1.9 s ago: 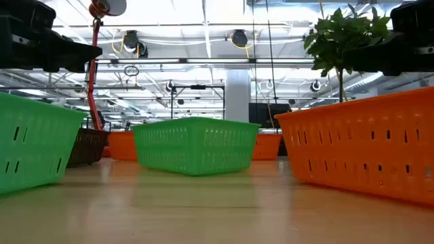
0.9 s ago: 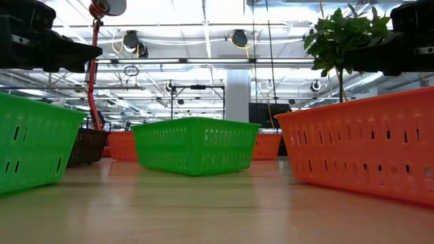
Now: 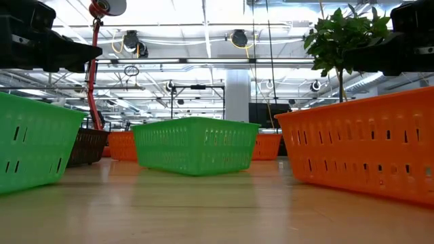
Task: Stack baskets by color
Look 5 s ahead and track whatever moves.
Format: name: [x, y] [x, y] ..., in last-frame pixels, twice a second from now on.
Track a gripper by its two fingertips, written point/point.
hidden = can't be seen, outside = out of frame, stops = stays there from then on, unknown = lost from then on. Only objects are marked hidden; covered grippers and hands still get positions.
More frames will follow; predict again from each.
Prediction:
robot's right gripper: [344, 69]/[344, 69] [344, 69]/[344, 69] [344, 69]/[344, 69] [344, 69]/[344, 69] [344, 69]/[344, 69] [342, 56]/[342, 56] [333, 1]/[333, 1] outside outside outside outside

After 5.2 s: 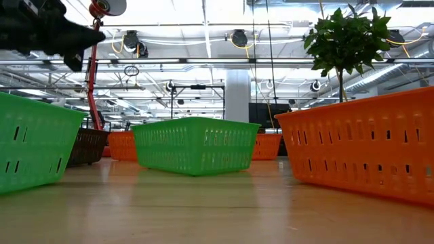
green plastic basket: [195, 146] [195, 146] [195, 146] [195, 146] [195, 146] [190, 135] [181, 115] [171, 96] [89, 11] [37, 0] [29, 25]
robot's left gripper: [105, 36]/[104, 35] outside outside outside [156, 79]/[139, 73] [169, 125]/[153, 127] [165, 134]/[158, 135] [159, 76]/[158, 76] outside outside outside
robot's right gripper: outside outside outside [305, 25]/[305, 25] [305, 38]/[305, 38] [311, 34]/[311, 34] [311, 34]/[311, 34] [312, 36]/[312, 36] [318, 33]/[318, 33] [307, 19]/[307, 19] outside

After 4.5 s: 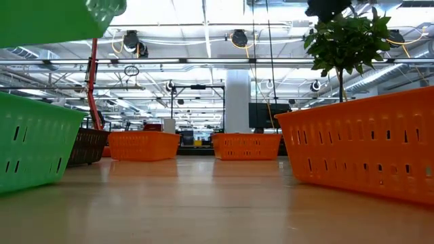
green plastic basket: [34, 0] [29, 27] [24, 53] [18, 83] [11, 115] [10, 125] stops
robot's left gripper: outside outside outside outside outside outside [124, 4]/[122, 3] [136, 35]/[136, 34] [149, 42]/[149, 41] [147, 56]/[147, 55] [136, 81]/[135, 80]
robot's right gripper: [305, 17]/[305, 17] outside outside outside outside outside [292, 31]/[292, 31] [272, 59]/[272, 59] [255, 78]/[255, 78] [254, 83]/[254, 83] [253, 78]/[253, 78]

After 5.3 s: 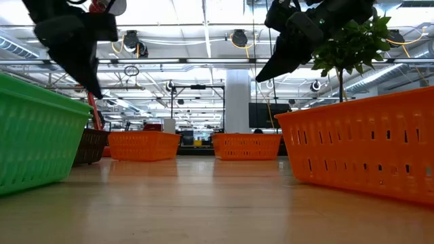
black plastic basket: [71, 146] [71, 146] [71, 146] [73, 147] [74, 147] [79, 147] [115, 114] [174, 83] [207, 78] [212, 82] [214, 82]
robot's left gripper: [102, 99]/[100, 97] [74, 113]/[70, 114] [74, 130]/[70, 132] [77, 134]/[76, 134] [88, 131]/[86, 135] [87, 142]/[86, 143] [112, 106]/[111, 106] [163, 53]/[163, 53] [194, 63]/[195, 63] stops
robot's right gripper: [256, 81]/[256, 81] [257, 81]/[257, 81] [255, 78]/[255, 78] [254, 76]/[254, 76] [259, 80]/[259, 80] [257, 71]/[257, 71] [249, 61]/[249, 61] [225, 39]/[227, 42] [229, 58]/[235, 58] [230, 60]/[231, 60] [225, 66]/[231, 67]

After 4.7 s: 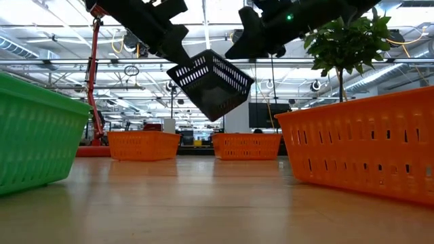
black plastic basket: [211, 83] [216, 81] [224, 75] [246, 48] [269, 52] [291, 63] [304, 87] [309, 120] [312, 135] [312, 139] [312, 142]
robot's left gripper: [194, 66]/[194, 66] [196, 64]/[197, 64] [201, 56]/[206, 55] [184, 9]/[192, 4] [179, 6]/[187, 1] stops
robot's right gripper: [227, 58]/[229, 59] [226, 71]/[232, 72] [230, 72]/[230, 72] [255, 53]/[255, 53] [287, 37]/[287, 38] [305, 52]/[305, 52] [316, 90]/[316, 90] [326, 118]/[326, 119] [329, 129]/[330, 129] [324, 130]/[329, 132] [319, 119]/[326, 122]

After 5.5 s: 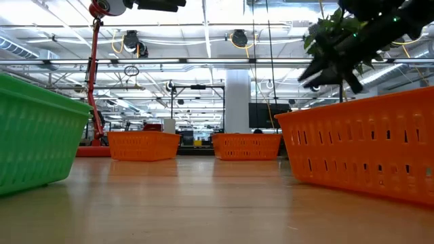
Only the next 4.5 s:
robot's left gripper: [178, 9]/[186, 3] [183, 17]/[190, 12] [220, 96]/[222, 96] [228, 135]/[228, 135] [220, 139]/[220, 139] [214, 129]/[214, 129] [204, 86]/[204, 86] [205, 71]/[205, 70] stops
robot's right gripper: [298, 82]/[302, 87] [283, 49]/[284, 54] [286, 62]/[287, 65] [287, 64]/[288, 67] [287, 64]/[288, 67] [289, 67]/[289, 70] [301, 69]/[300, 75] [353, 73]/[346, 80] [404, 109]/[391, 113] [416, 132]/[390, 134]

